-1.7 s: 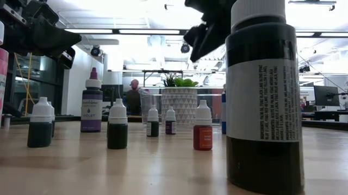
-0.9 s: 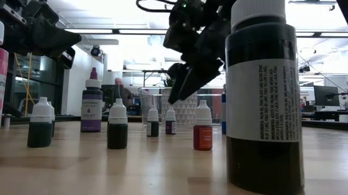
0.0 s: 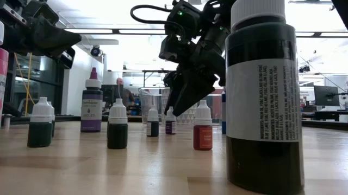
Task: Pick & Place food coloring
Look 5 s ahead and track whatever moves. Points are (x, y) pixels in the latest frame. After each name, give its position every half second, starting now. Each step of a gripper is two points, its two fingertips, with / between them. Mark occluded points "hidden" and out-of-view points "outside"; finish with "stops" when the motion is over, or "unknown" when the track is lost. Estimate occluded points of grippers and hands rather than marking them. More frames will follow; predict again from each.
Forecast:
small purple food coloring bottle: (171, 121) (170, 121) (170, 121) (167, 108) (170, 80) (183, 68) (202, 90) (213, 107) (211, 112) (211, 112) (211, 115)
right gripper: (165, 114)/(176, 115) (167, 114)/(174, 116) (169, 114)/(173, 117) (168, 101)/(170, 104) (170, 74)/(173, 76) (183, 61)/(186, 63) (201, 83)/(204, 84) (210, 100)/(214, 101) (209, 104)/(212, 105) stops

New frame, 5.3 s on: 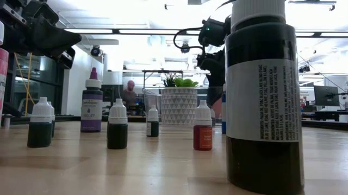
small dark blue food coloring bottle: (153, 122) (153, 122) (153, 122) (153, 122) (153, 122) (153, 122) (153, 122) (153, 122) (153, 122) (154, 116) (155, 110)
right gripper: (206, 106)/(215, 109) (198, 93)/(207, 94) (180, 52)/(185, 49) (170, 63)/(181, 57) (156, 87)/(171, 86) (146, 105)/(161, 107) (146, 112)/(160, 114) (147, 113)/(157, 114) (148, 113)/(156, 114) (149, 106)/(156, 107) (150, 99)/(156, 99)

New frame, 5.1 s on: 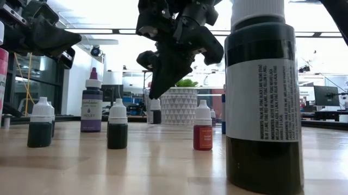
small dark blue food coloring bottle: (155, 109) (157, 88) (160, 69) (179, 76) hidden hidden hidden hidden hidden hidden hidden
right gripper: (151, 98)/(156, 98) (153, 78)/(158, 78) (158, 60)/(162, 60) (177, 68)/(179, 68) (186, 84)/(190, 84) (196, 99)/(201, 100) (199, 99)/(204, 100) (193, 81)/(196, 81) (184, 72)/(186, 73) (159, 74)/(162, 75) (131, 96)/(133, 98)

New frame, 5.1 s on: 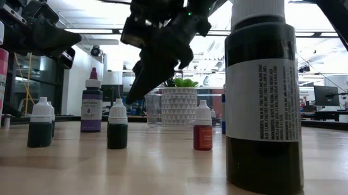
small dark teal food coloring bottle: hidden hidden hidden hidden hidden hidden hidden hidden hidden (135, 87) (145, 73)
right gripper: (127, 101)/(128, 103) (122, 101)/(125, 105) (122, 103)/(126, 107) (122, 103)/(126, 107) (122, 107)/(125, 111) (122, 107)/(125, 111) (122, 108)/(125, 112) (122, 108)/(125, 112) (122, 109)/(125, 112) (130, 89)/(132, 92) (143, 66)/(145, 68)

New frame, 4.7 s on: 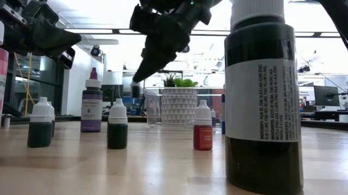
small dark teal food coloring bottle: (135, 87) (151, 64) (178, 79) (186, 98) (186, 107) (193, 117) (198, 123) stops
right gripper: (133, 80)/(136, 82) (149, 57)/(152, 59) (176, 73)/(178, 74) (184, 93)/(186, 94) (183, 102)/(186, 103) (184, 104)/(186, 106) outside outside outside (250, 68)/(313, 69) (205, 88)/(256, 90)

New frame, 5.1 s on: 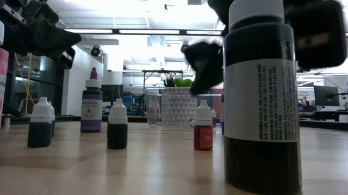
small red-orange food coloring bottle: (203, 127) (203, 127) (203, 127) (203, 127) (204, 127) (205, 123) (185, 92) (161, 63) (172, 86) (183, 104) (186, 107)
right gripper: (194, 93)/(242, 95) (196, 107)/(242, 109) (192, 109)/(236, 112) (188, 117)/(227, 118) (191, 121)/(216, 121) (194, 120)/(209, 118) (177, 86)/(189, 85) (158, 56)/(164, 56) (169, 82)/(173, 82) (181, 101)/(184, 101) (182, 104)/(186, 104)

